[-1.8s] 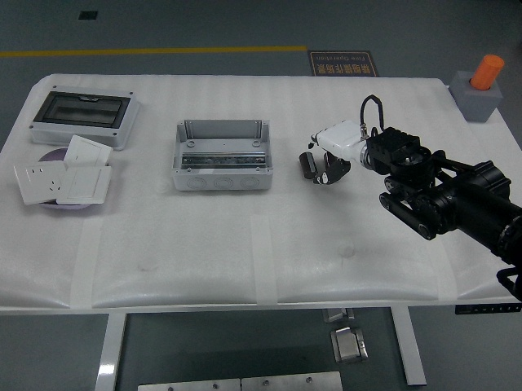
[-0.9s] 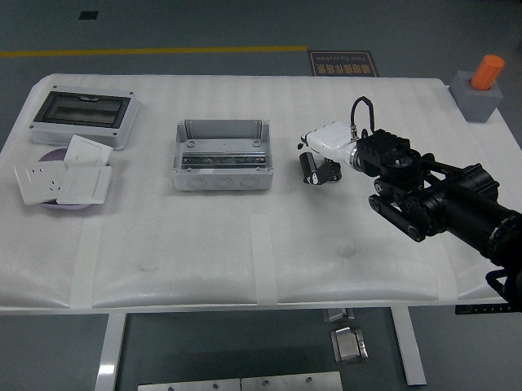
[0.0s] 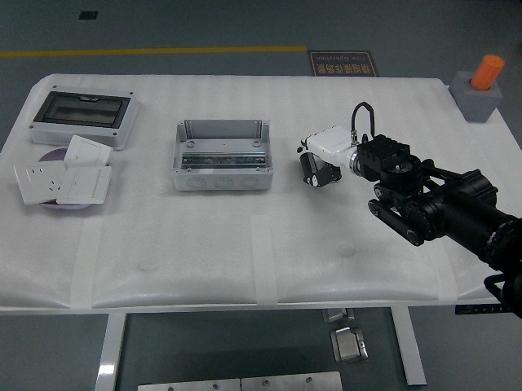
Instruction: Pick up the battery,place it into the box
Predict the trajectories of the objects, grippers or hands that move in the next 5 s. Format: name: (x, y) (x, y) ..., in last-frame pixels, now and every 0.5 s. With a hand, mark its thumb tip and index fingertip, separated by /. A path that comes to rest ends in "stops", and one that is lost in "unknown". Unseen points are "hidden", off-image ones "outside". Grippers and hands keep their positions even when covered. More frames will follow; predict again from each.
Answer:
dark cylindrical battery: (308, 165) (308, 165) (308, 168) (310, 169) (312, 169) (311, 169) (306, 164) (277, 145) (230, 126) (234, 130) (237, 167)
white robot hand: (304, 180)/(298, 151) (308, 178)/(300, 152) (304, 178)/(299, 157) (306, 180)/(300, 160) (308, 181)/(302, 162) (307, 180)/(301, 162) (301, 176)/(297, 158) (270, 157)/(267, 136) (223, 139)/(220, 116) (228, 143)/(224, 116) (232, 161)/(232, 103)
human hand on the left: outside outside outside outside (141, 41)/(141, 46) (174, 46)/(173, 51) (177, 44)/(176, 50) stops
human hand on the right: outside outside (28, 8)/(36, 14) (181, 44)/(190, 49) (308, 79)/(318, 82) (324, 112)/(334, 112) (327, 137)/(338, 139) (333, 136)/(347, 141) (336, 143)/(354, 152) (336, 144)/(354, 152) (333, 140)/(348, 146)

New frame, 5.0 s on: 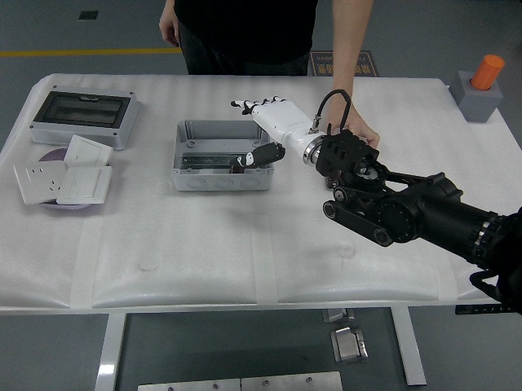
dark cylindrical battery: (237, 167) (237, 169) (237, 169) (237, 169) (237, 169) (237, 169) (237, 169) (237, 169) (233, 169) (223, 169) (218, 169)
dark cylindrical battery: (334, 174) (334, 176) (334, 176) (334, 176) (334, 178) (333, 183) (303, 159) (254, 126) (244, 138) (251, 155) (248, 151)
white robot hand: (232, 161)/(232, 103) (306, 187)/(308, 134) (320, 191)/(323, 139) (330, 195)/(335, 147) (327, 199)/(334, 162) (326, 198)/(332, 167) (295, 176)/(303, 141) (244, 145)/(255, 106) (226, 144)/(237, 99) (238, 142)/(251, 84) (272, 140)/(291, 84)
human hand on the left: (178, 42)/(177, 47) (132, 26)/(133, 32) outside outside outside outside outside outside outside outside outside
human hand on the right: (333, 140)/(348, 146) (301, 86)/(312, 85) outside outside outside outside outside outside outside outside outside

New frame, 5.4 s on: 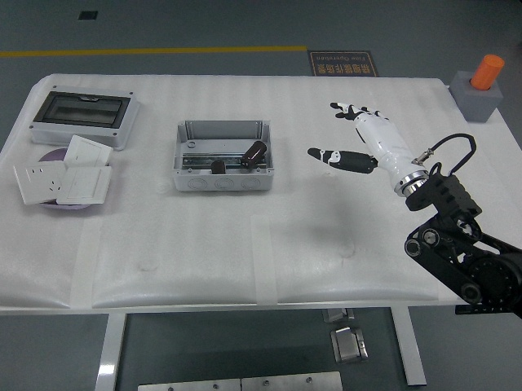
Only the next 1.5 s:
white robot hand: (308, 152)/(330, 105) (312, 197)/(325, 162) (317, 204)/(327, 168) (316, 206)/(321, 169)

